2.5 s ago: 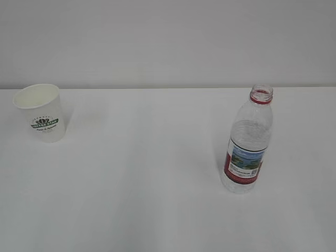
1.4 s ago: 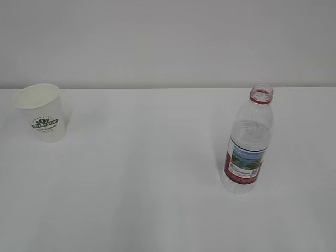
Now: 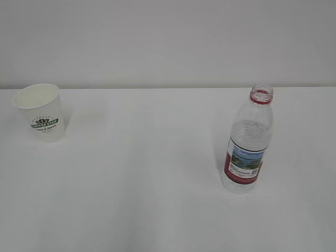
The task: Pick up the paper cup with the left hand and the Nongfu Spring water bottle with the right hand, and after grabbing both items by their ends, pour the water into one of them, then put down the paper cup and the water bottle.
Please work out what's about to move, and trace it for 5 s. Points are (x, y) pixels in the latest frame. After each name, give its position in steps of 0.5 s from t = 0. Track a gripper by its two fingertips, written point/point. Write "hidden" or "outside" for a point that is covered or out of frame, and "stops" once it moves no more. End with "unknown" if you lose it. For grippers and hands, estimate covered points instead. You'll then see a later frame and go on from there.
robot's right gripper: outside outside outside outside outside outside outside outside outside outside (316, 135)/outside

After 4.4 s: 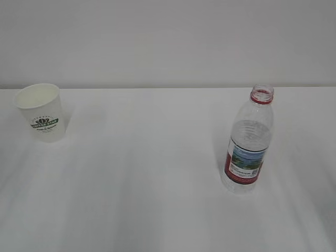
robot's left gripper: outside outside outside outside/(7, 127) outside/(10, 152) outside/(18, 162) outside/(20, 163) stops
robot's right gripper: outside (319, 130)/outside (302, 147)/(328, 143) (286, 163)/(309, 155) (282, 170)/(304, 161) (272, 176)/(293, 166) (264, 172)/(284, 161) (258, 175)/(285, 161) (255, 171)/(282, 156) (249, 174)/(275, 159) (243, 175)/(267, 160)

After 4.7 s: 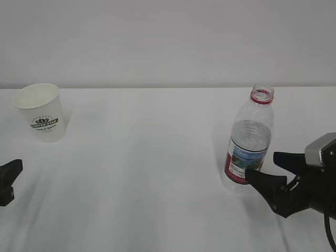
clear water bottle with red label: (248, 141) (249, 141) (249, 141) (249, 140) (250, 137) (251, 135) (252, 133) (252, 132) (253, 130) (257, 129) (265, 126)
robot's right gripper: (247, 174)/(272, 159) (240, 175)/(263, 160) (236, 168)/(258, 152) (230, 161)/(251, 145) (226, 157)/(245, 143) (225, 155)/(245, 141) (228, 151)/(242, 141) (228, 151)/(242, 141) (229, 149)/(244, 140) (231, 146)/(246, 138) (239, 144)/(256, 135)

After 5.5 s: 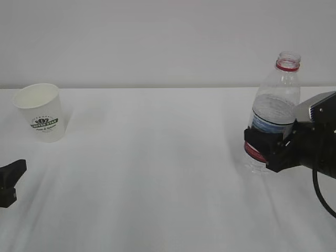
white paper cup with green logo: (42, 113) (42, 113) (42, 113) (42, 113) (42, 113) (42, 113) (43, 112) (43, 111) (43, 109) (43, 106) (39, 108)
clear water bottle with red label: (272, 115) (276, 117) (277, 117) stops
robot's left gripper: (2, 160)/(24, 163) (7, 138)/(27, 141) (13, 136)/(40, 138) (19, 127)/(48, 129) (21, 127)/(48, 129) (24, 123)/(55, 125) (35, 126)/(65, 128) (33, 125)/(63, 126) (35, 119)/(64, 120) (36, 110)/(65, 110) (34, 113)/(63, 113)
robot's right gripper: (246, 134)/(264, 124) (251, 138)/(269, 127) (253, 136)/(272, 125) (254, 139)/(273, 127) stops

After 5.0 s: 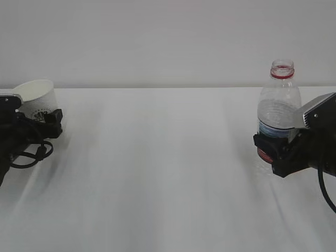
white paper cup with green logo: (39, 108) (34, 108) (34, 107) (36, 107) (45, 109) (56, 111) (69, 115) (89, 125) (107, 133) (148, 151) (178, 163)
clear water bottle with red label: (278, 119) (278, 119) (278, 119) (278, 119) (278, 119) (278, 119) (278, 119) (278, 119) (279, 118) (280, 120) (291, 117)
robot's left gripper: (34, 113)/(63, 113) (29, 114)/(58, 112) (32, 113)/(56, 111) (34, 113)/(57, 111) (44, 112)/(66, 112) (54, 107)/(75, 111) (73, 115)/(92, 122) (93, 126)/(108, 135) (110, 130)/(122, 142) (154, 149)/(165, 168) (181, 163)/(192, 186)
robot's right gripper: (255, 139)/(274, 127) (255, 139)/(274, 127) (255, 139)/(274, 127) (255, 139)/(274, 127) (255, 139)/(274, 126) (255, 139)/(274, 126) (255, 139)/(274, 126) (256, 138)/(275, 126) (257, 137)/(276, 126) (258, 140)/(277, 128) (268, 137)/(289, 124)

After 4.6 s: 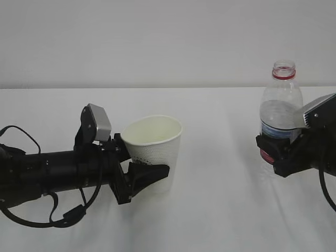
white paper cup with green logo: (153, 153) (184, 165) (202, 174) (215, 170) (219, 166) (219, 166) (220, 166) (222, 165) (223, 167) stops
clear water bottle with red label: (280, 120) (294, 116) (299, 114) (300, 112) (298, 112) (298, 112) (298, 110) (297, 107) stops
robot's left gripper: (158, 152)/(169, 171) (188, 163)/(199, 187) (203, 172)/(214, 198) (219, 162)/(232, 190) (216, 163)/(228, 190) (216, 163)/(228, 190) (216, 163)/(229, 190) (219, 162)/(232, 190) (221, 165)/(233, 193) stops
robot's right gripper: (258, 140)/(277, 128) (270, 137)/(291, 124) (277, 135)/(298, 120) (279, 138)/(298, 118) (283, 135)/(302, 113) (284, 134)/(302, 112) (284, 133)/(303, 111) (282, 128)/(301, 105) (283, 128)/(299, 103) (286, 122)/(301, 96) (288, 113)/(303, 86)

